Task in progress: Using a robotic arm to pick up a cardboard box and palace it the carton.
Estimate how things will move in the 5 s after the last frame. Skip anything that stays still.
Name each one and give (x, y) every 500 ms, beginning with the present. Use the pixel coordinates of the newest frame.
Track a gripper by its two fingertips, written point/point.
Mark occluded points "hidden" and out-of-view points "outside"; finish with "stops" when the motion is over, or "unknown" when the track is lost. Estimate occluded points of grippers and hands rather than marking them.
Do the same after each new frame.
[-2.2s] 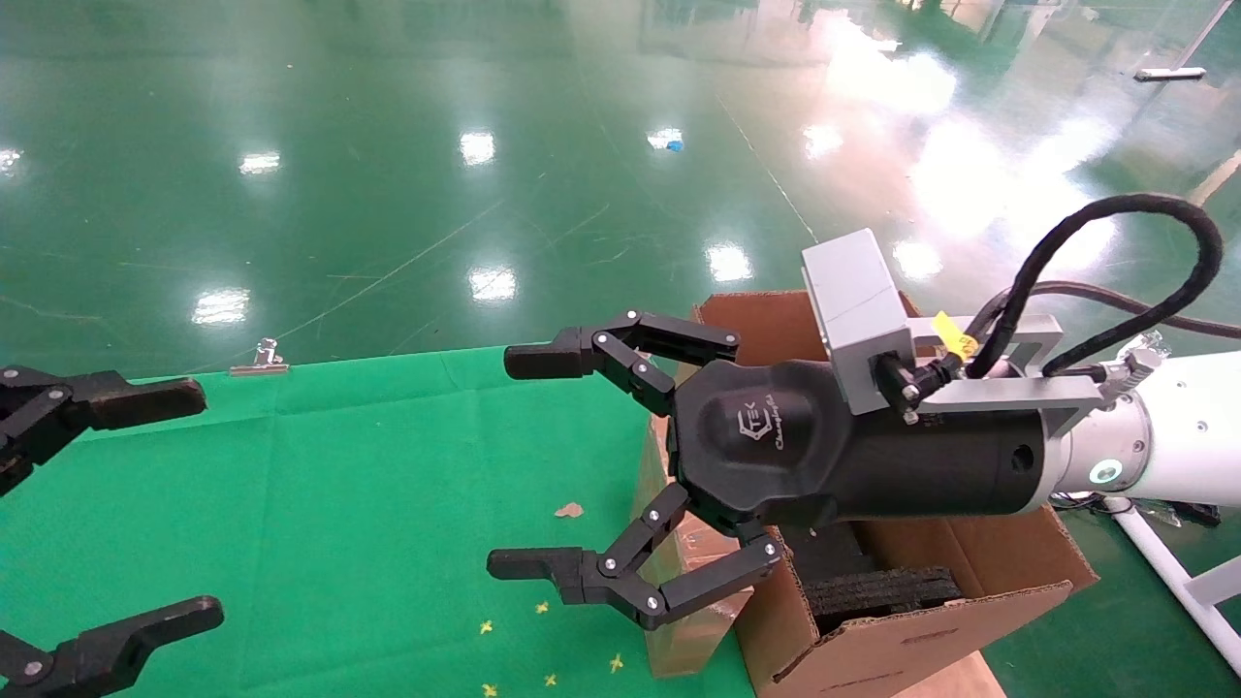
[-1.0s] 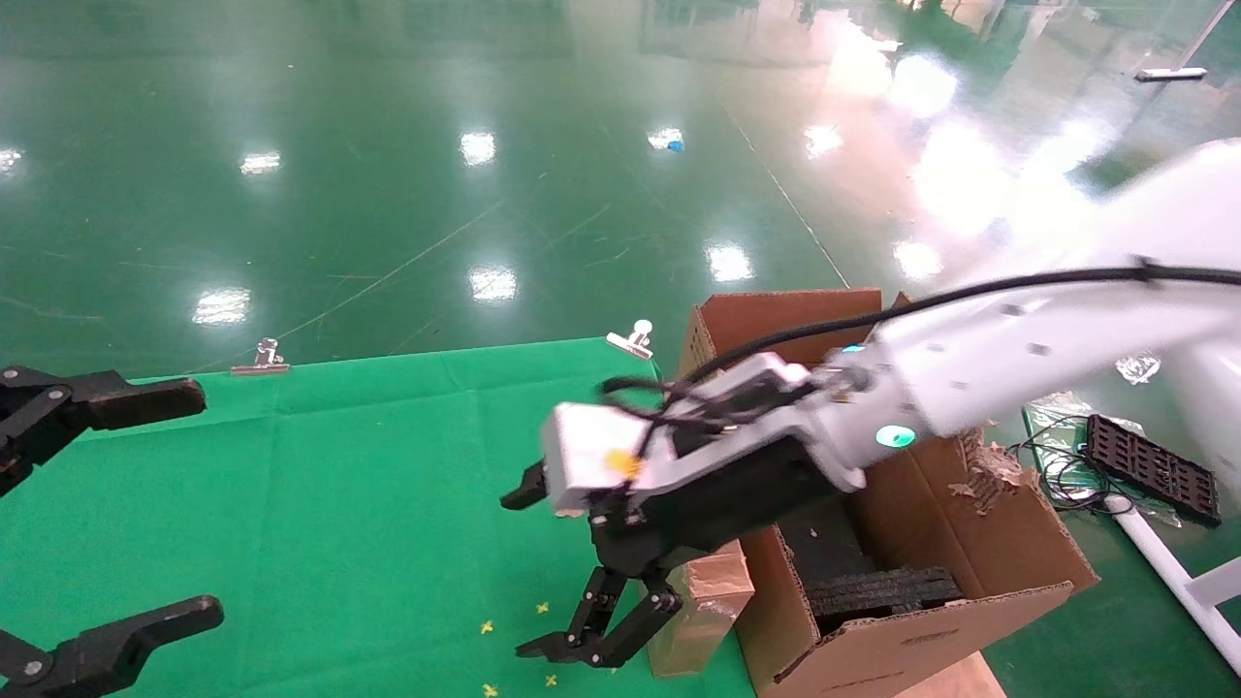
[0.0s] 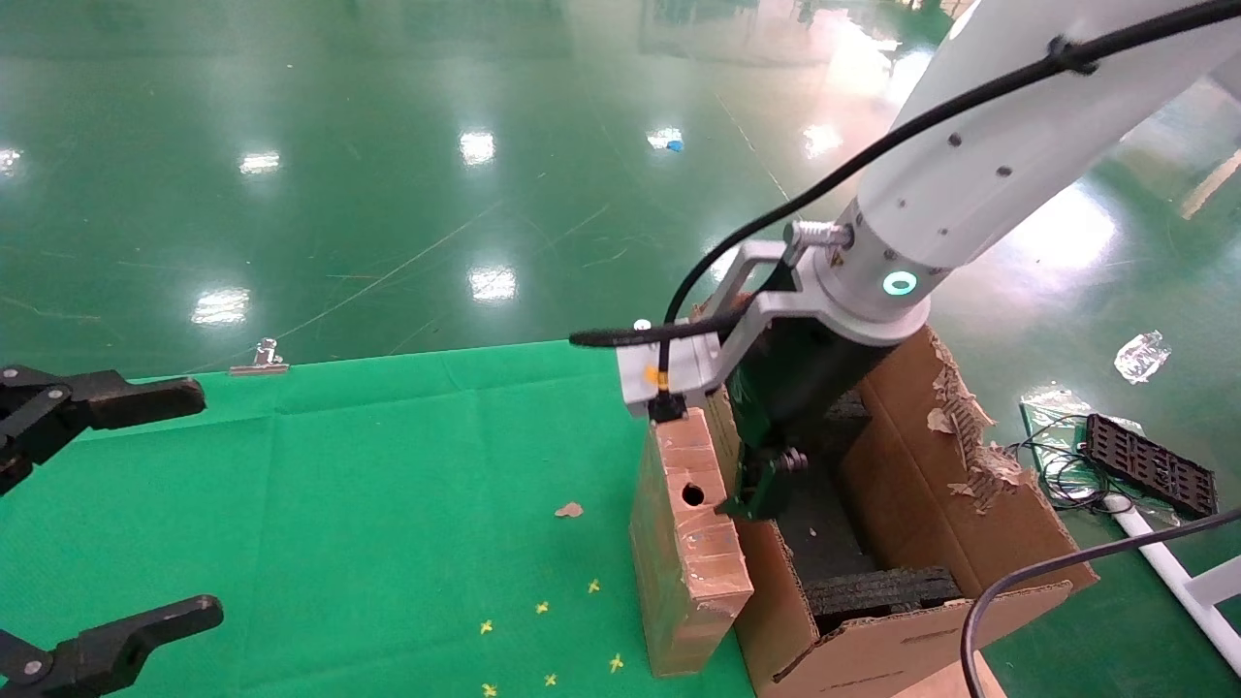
small brown cardboard box: (690, 541) (690, 541) (690, 541) (690, 541) (690, 541) (690, 541) (692, 541) (693, 541) (686, 365) (824, 241) (926, 302)
robot's right gripper: (685, 515)/(664, 423) (709, 548)/(688, 458) (704, 532)/(695, 442) (664, 506)/(710, 442) (644, 535)/(705, 490) (645, 565)/(705, 518) (655, 576)/(708, 534) (672, 573)/(703, 547) (663, 433)/(676, 422) (813, 244)/(825, 239) (928, 359)/(941, 356)

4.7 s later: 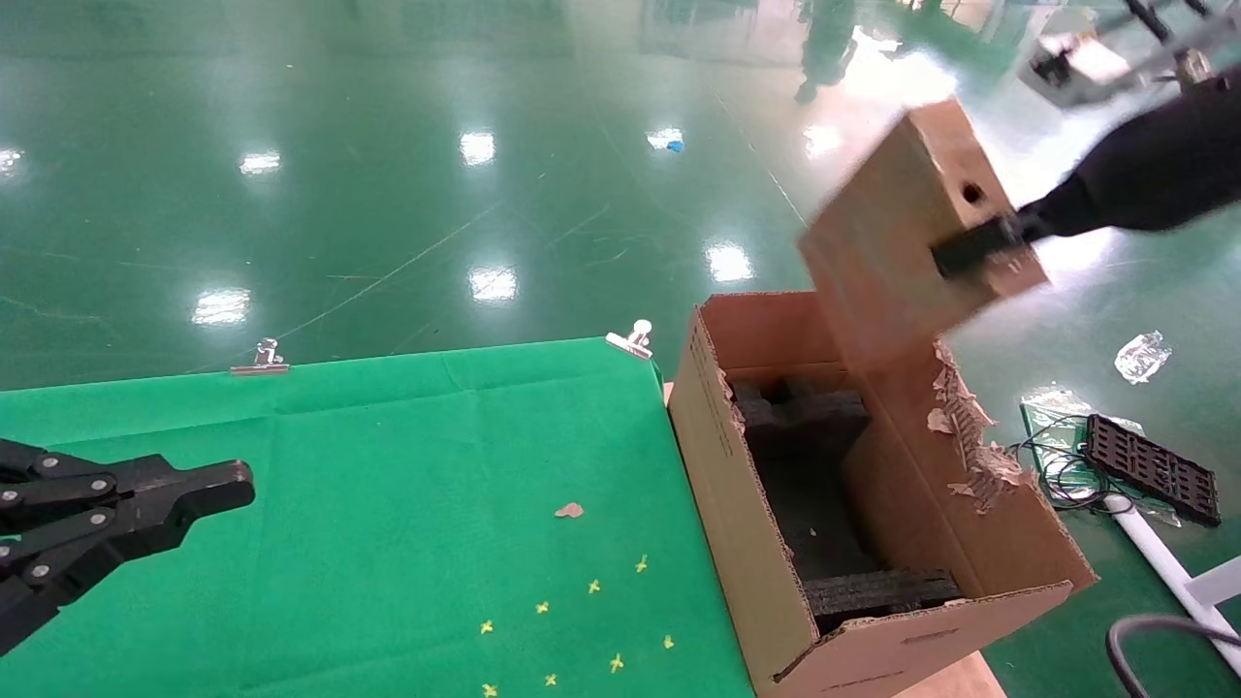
small brown cardboard box: (919, 237) (931, 346) (942, 456) (923, 476) (907, 494) (907, 496) (904, 494) (884, 503) (869, 510) stops
robot's right gripper: (881, 273)/(894, 269) (937, 404)/(950, 402) (945, 459)/(958, 456) (922, 496)/(934, 494) (902, 522)/(913, 519) (902, 520)/(915, 517) (899, 517)/(928, 510) (888, 502)/(939, 491) (869, 365)/(929, 350) (873, 224)/(935, 203) (770, 246)/(821, 219)

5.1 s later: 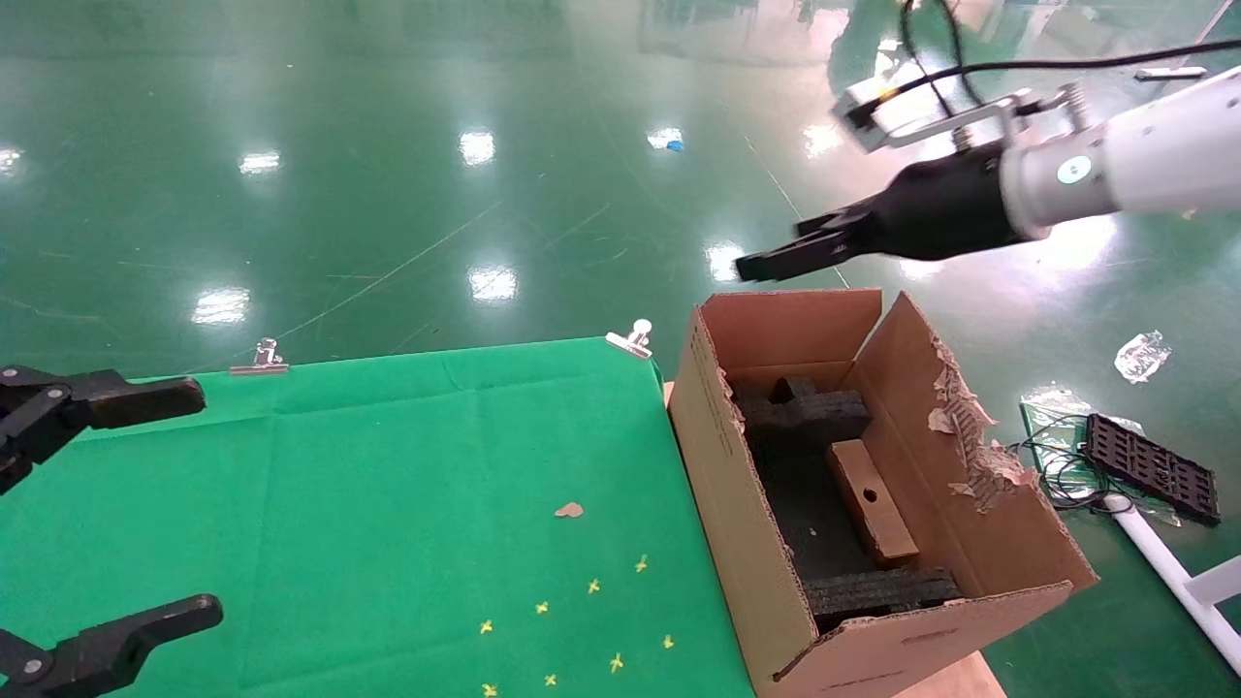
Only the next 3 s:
robot's right gripper: (726, 267)/(773, 238) (595, 335)/(633, 288) (512, 400)/(542, 319) (477, 511)/(494, 362) (474, 568)/(486, 386) (475, 552)/(488, 379) (475, 548)/(488, 378)

